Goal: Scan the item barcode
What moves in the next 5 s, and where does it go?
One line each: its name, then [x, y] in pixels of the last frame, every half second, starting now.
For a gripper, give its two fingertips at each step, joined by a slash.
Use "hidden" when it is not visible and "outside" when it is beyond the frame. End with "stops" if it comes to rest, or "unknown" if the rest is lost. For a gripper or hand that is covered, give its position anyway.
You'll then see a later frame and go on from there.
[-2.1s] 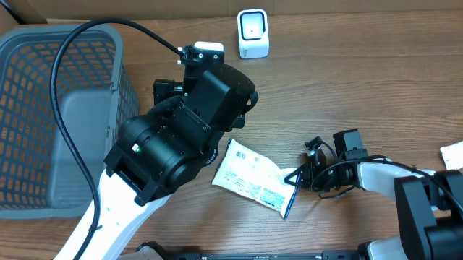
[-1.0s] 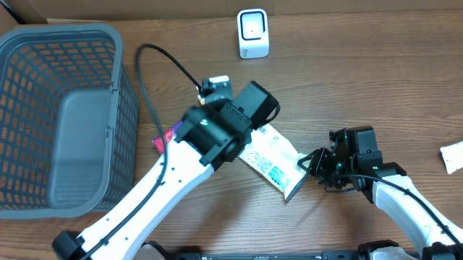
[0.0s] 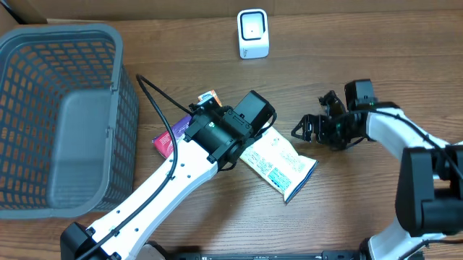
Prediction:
white snack bag with blue edges: [275, 160] [275, 160] [275, 160] [267, 161] [266, 165] [265, 168] [264, 170] [269, 166] [276, 157] stops
robot's left gripper: [208, 152]/[240, 129] [204, 160]/[234, 137] [208, 171]/[236, 149] [211, 169]/[239, 147] [236, 165]/[247, 157] [240, 166]/[246, 162] [239, 168]/[247, 162] [239, 168]/[251, 158] [241, 166]/[253, 156] stops
robot's right gripper: [292, 135]/[315, 140] [286, 148]/[306, 151] [276, 157]/[296, 154] [273, 164]/[285, 164] [278, 172]/[282, 173] [266, 164]/[276, 167] [271, 175]/[271, 175] [277, 163]/[277, 163] [270, 154]/[291, 150] [273, 153]/[296, 158] [281, 163]/[291, 176]

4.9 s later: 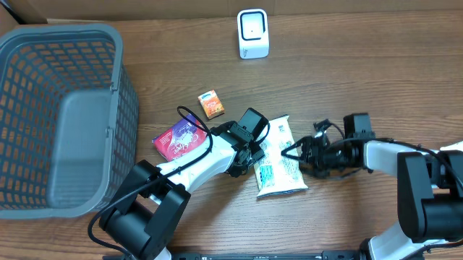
white snack bag with blue edges: [276, 157] [276, 157] [277, 155] [270, 161] [279, 156] [291, 165] [294, 168] [294, 168] [294, 168] [293, 166] [291, 157]
robot's left gripper: [240, 166]/[254, 155] [241, 166]/[255, 155] [241, 167]/[256, 156] [241, 168]/[255, 156] [243, 168]/[258, 156] [243, 169]/[259, 156] [243, 169]/[259, 156] [243, 169]/[260, 156] [243, 169]/[260, 156] [243, 169]/[260, 156] [241, 170]/[264, 155]
robot's right gripper: [282, 158]/[293, 170] [283, 165]/[288, 170] [278, 151]/[284, 157] [271, 164]/[271, 164] [283, 155]/[283, 155] [286, 170]/[303, 163] [304, 145]/[326, 150] [326, 159]/[338, 174] [319, 161]/[323, 177] [296, 169]/[302, 179] [301, 164]/[301, 164]

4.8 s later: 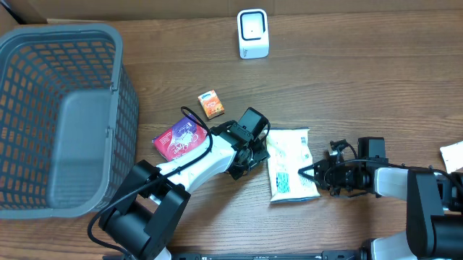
white snack bag with blue edges: [292, 165] [291, 145] [291, 126] [289, 111] [295, 116] [305, 105] [304, 61] [305, 21] [295, 15] [283, 28] [281, 35]
robot's left gripper: [243, 169]/[261, 157] [240, 171]/[267, 153] [211, 150]/[243, 136] [196, 94]/[235, 82] [173, 86]/[213, 75] stops
robot's right gripper: [300, 173]/[300, 173] [302, 144]/[302, 144] [306, 130]/[306, 130] [306, 120]/[306, 120] [313, 120]/[313, 120] [323, 111]/[323, 111] [309, 64]/[309, 64] [316, 22]/[316, 22] [288, 22]/[288, 22] [286, 28]/[286, 28] [278, 35]/[278, 35]

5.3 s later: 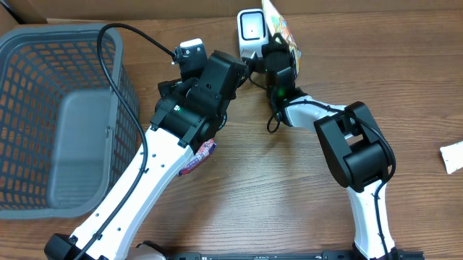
white snack bag with blue edges: [282, 36] [277, 43] [274, 44] [275, 44] [275, 44] [346, 75] [442, 116] [450, 127] stops
robot's left gripper: [172, 86]/[212, 75] [172, 86]/[212, 75] [172, 86]/[212, 75] [172, 86]/[212, 75] [172, 86]/[212, 75] [172, 86]/[212, 75] [171, 86]/[212, 74] [171, 86]/[212, 74] [173, 89]/[214, 79] [183, 128]/[221, 125] [190, 154]/[222, 151]
robot's right gripper: [277, 36]/[277, 36] [266, 43]/[266, 43] [265, 44]/[265, 44] [270, 41]/[270, 41] [267, 43]/[267, 43] [318, 24]/[318, 24] outside [406, 61]/[440, 74] [296, 82]/[322, 91] [325, 88]/[353, 102] [333, 88]/[361, 103]

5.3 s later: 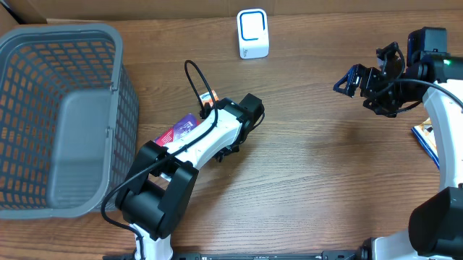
purple and red packet: [184, 144] [185, 146] [183, 145] [188, 145] [190, 145] [223, 133] [280, 120] [305, 115] [290, 125] [270, 123] [270, 123]
robot's left gripper: [204, 149]/[208, 149] [214, 127]/[214, 127] [214, 126]/[243, 122] [201, 139]/[225, 135] [205, 142]/[211, 139] [222, 133]/[222, 133] [284, 106]/[284, 106] [301, 116]/[301, 116] [273, 118]/[274, 118] [244, 125]/[260, 106] [232, 114]/[261, 101]
robot's right gripper: [333, 88]/[361, 103] [338, 88]/[366, 102] [361, 86]/[388, 105] [356, 86]/[382, 105] [356, 86]/[382, 105] [357, 87]/[384, 105] [364, 91]/[394, 108] [380, 93]/[411, 113] [380, 93]/[411, 113] [378, 92]/[409, 112] [358, 92]/[381, 113]

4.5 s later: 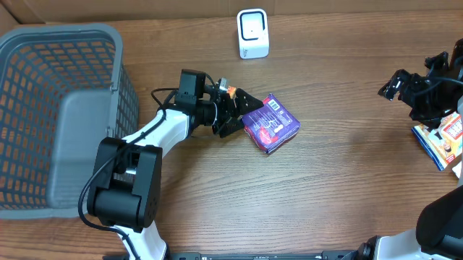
purple and red packet: [270, 123] [270, 123] [270, 123] [270, 123] [270, 123] [271, 129] [283, 149] [289, 154] [294, 121] [301, 66] [305, 32]
robot's left gripper: [244, 125]/[260, 106] [232, 114]/[261, 101] [209, 100]/[242, 96] [202, 99]/[236, 96] [199, 101]/[234, 100] [195, 104]/[230, 103] stops
robot's right gripper: [378, 92]/[409, 112] [358, 92]/[381, 113] [302, 137]/[311, 158] [268, 132]/[282, 153] [280, 125]/[288, 142] [282, 129]/[282, 130] [296, 153]/[298, 153] [307, 150]/[309, 150] [313, 135]/[315, 135] [316, 50]/[318, 49] [297, 33]/[299, 32]

